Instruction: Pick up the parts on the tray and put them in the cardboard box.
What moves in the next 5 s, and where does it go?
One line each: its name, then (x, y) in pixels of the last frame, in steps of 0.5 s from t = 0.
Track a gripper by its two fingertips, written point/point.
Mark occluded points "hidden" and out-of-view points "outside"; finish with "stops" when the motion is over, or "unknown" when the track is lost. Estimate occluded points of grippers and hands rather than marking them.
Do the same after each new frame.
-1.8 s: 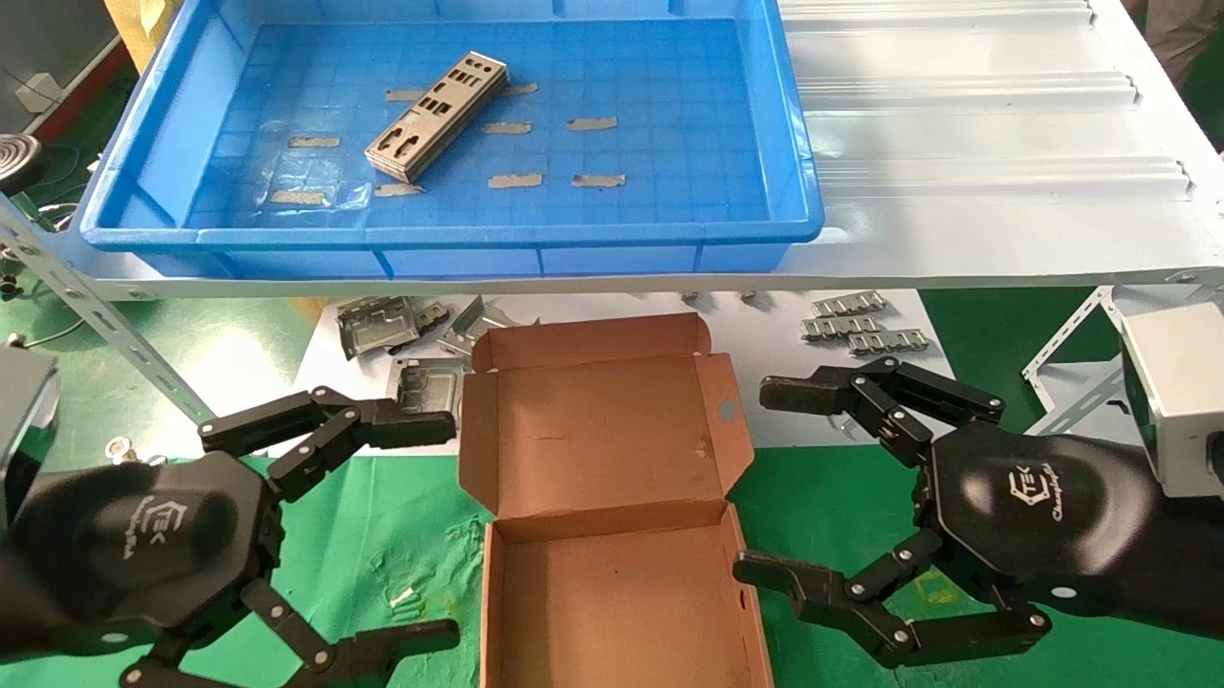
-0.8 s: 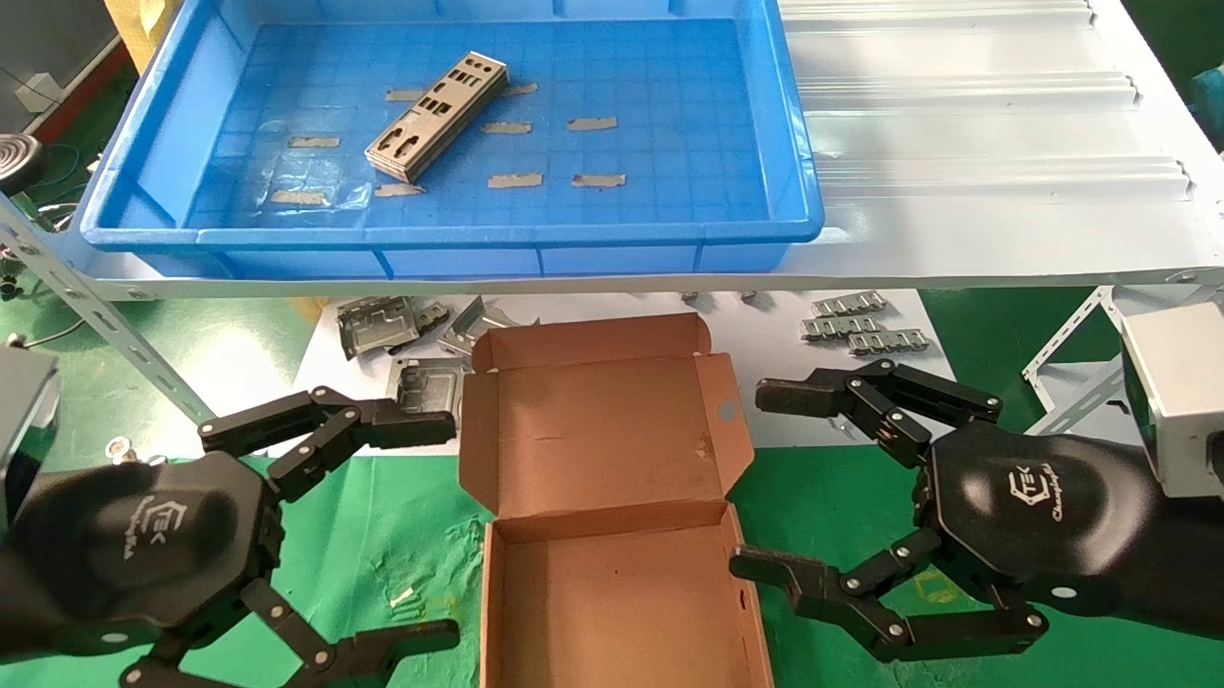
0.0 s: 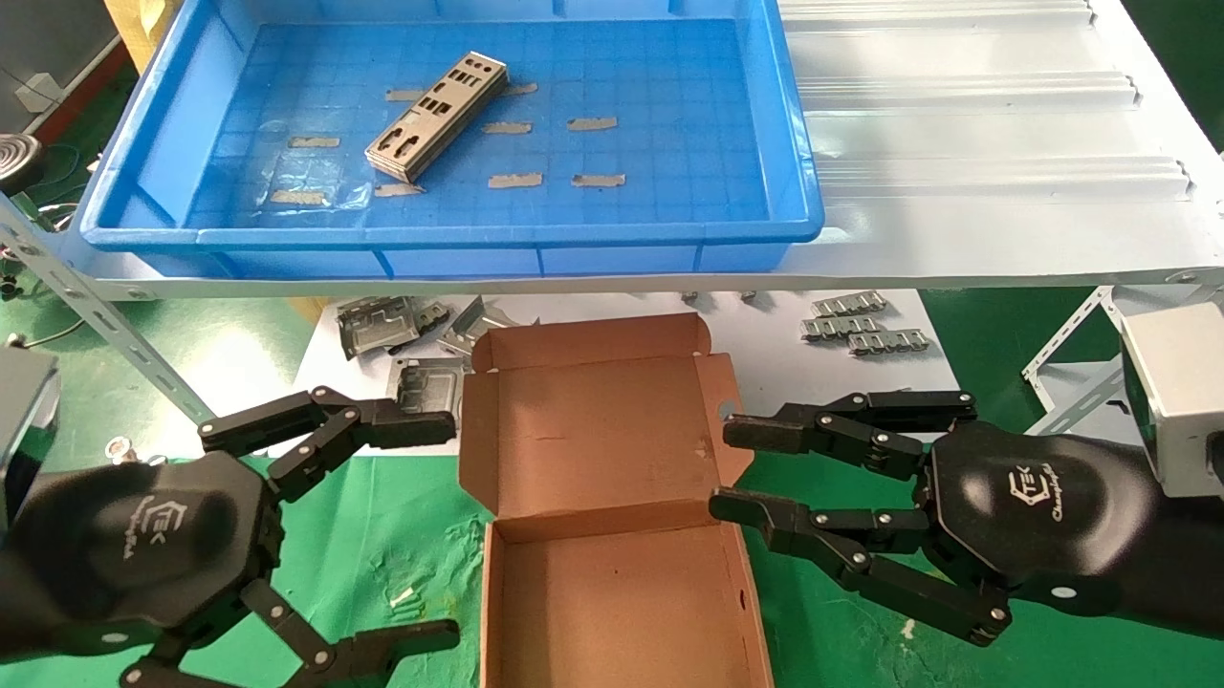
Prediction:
robot's left gripper: (431, 604)/(432, 436) (433, 589)/(431, 424) (473, 267)/(437, 175) (484, 106)/(429, 49) (472, 89)/(411, 40) (473, 90)/(411, 46) (473, 88)/(409, 51) (476, 85)/(419, 52) (467, 75)/(433, 55) (461, 54)/(438, 40) (488, 35)/(466, 18)
robot's right gripper: (721, 510)/(732, 418) (716, 474)/(720, 448) (717, 465)/(718, 456) (717, 465)/(718, 456) (716, 468)/(718, 453) (718, 494)/(726, 431) (731, 537)/(745, 401) (744, 560)/(760, 388) stops

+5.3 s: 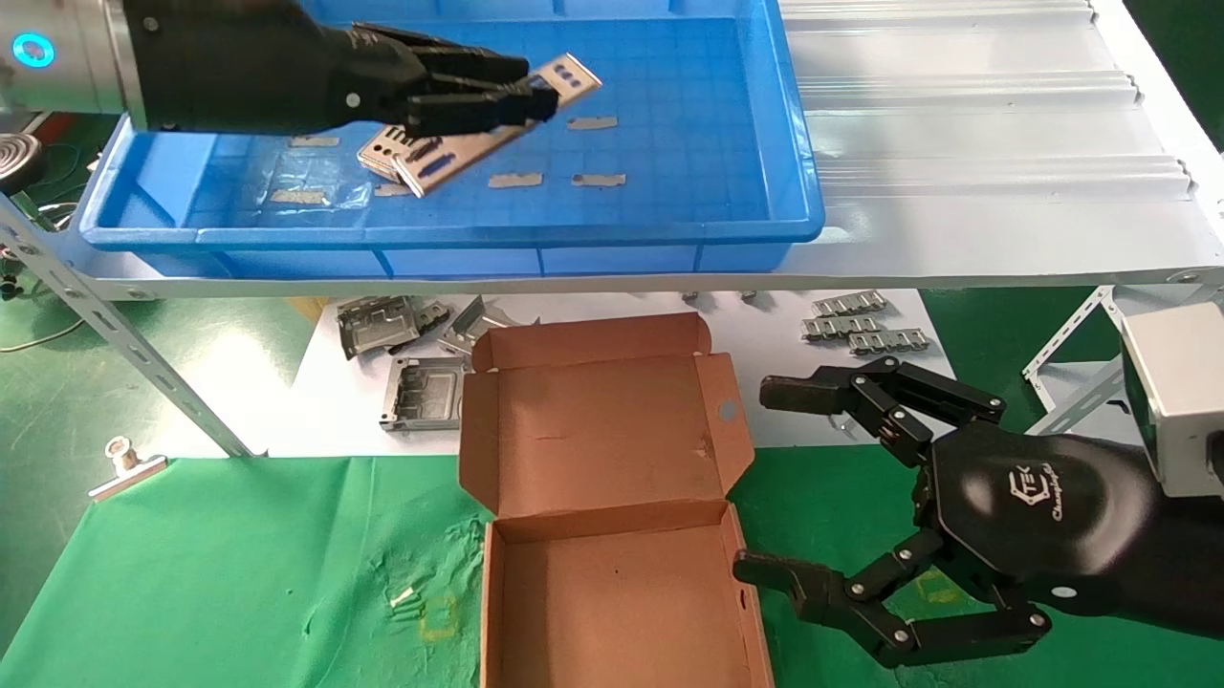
metal I/O shield plate: (497, 126) (551, 330) (594, 541) (605, 591) (622, 579) stops
robot's left gripper: (539, 85)/(521, 64) (587, 272)/(579, 241) (623, 527)/(620, 492) (642, 583)/(639, 550) (656, 584)/(651, 536) (645, 617)/(635, 532) (627, 613)/(614, 508) (587, 582)/(572, 470) (534, 566)/(521, 443) (470, 579)/(464, 432) (426, 610)/(427, 438)

